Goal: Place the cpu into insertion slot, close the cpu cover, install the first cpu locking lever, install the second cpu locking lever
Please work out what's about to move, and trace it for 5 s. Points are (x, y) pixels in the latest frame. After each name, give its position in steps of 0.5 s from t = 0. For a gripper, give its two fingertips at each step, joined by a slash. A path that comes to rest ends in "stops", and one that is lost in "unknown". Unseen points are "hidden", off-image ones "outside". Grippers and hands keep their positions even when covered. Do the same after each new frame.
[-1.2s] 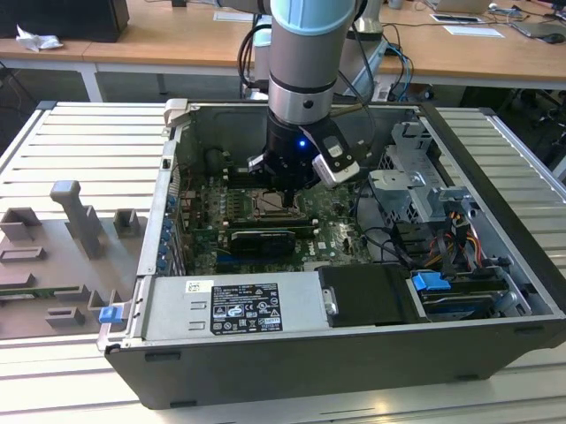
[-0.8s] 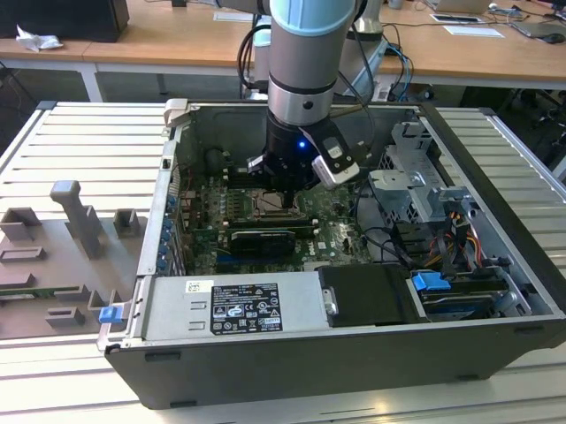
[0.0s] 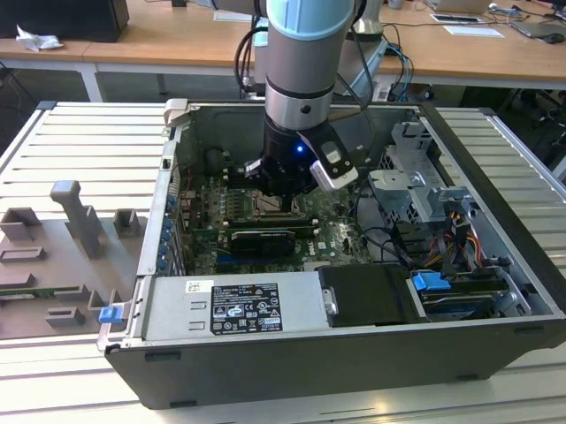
metal CPU locking lever: (287, 208) (282, 210) (279, 212) (277, 214) (276, 215) stops
gripper: (289, 224)/(288, 224) (283, 220)/(282, 220) (271, 222)/(271, 222) (269, 227)/(268, 227) (263, 230)/(262, 230) (259, 233)/(259, 233) (256, 233)/(256, 233) stops

